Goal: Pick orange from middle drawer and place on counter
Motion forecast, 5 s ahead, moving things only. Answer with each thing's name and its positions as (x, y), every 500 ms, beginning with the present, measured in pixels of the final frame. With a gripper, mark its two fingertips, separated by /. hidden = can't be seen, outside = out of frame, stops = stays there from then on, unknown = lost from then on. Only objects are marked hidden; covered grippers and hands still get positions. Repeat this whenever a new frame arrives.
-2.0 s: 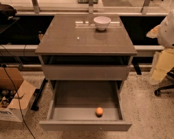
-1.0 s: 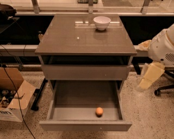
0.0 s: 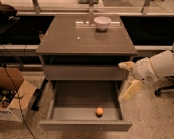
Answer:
robot gripper: (119, 65)/(120, 100) (116, 69)/(114, 101) (112, 74)/(108, 103) (112, 83)/(107, 108) (112, 86)/(105, 109) (109, 88)/(102, 110) (105, 93)/(96, 113) (104, 97)/(95, 114) (105, 99)/(95, 115) (104, 103)/(96, 114) (102, 107)/(98, 113)

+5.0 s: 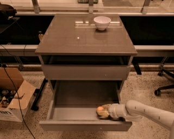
orange: (100, 110) (104, 105) (108, 99) (114, 90) (122, 74) (121, 49) (123, 33) (116, 38) (109, 38) (103, 36) (100, 37)
robot gripper: (102, 107)/(98, 113) (106, 101)/(102, 107) (109, 95)/(106, 102) (115, 86)/(111, 93) (123, 68)/(120, 77) (121, 43)/(118, 53) (123, 26)/(120, 37) (117, 32)/(113, 41) (110, 33)/(107, 41) (104, 32)/(101, 39) (101, 33)/(98, 40)

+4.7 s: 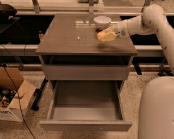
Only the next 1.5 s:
orange: (102, 36) (100, 37) (99, 38) (98, 39)
robot gripper: (102, 32)/(99, 39) (100, 33)/(97, 40) (99, 34)/(96, 41) (98, 35)/(95, 42)

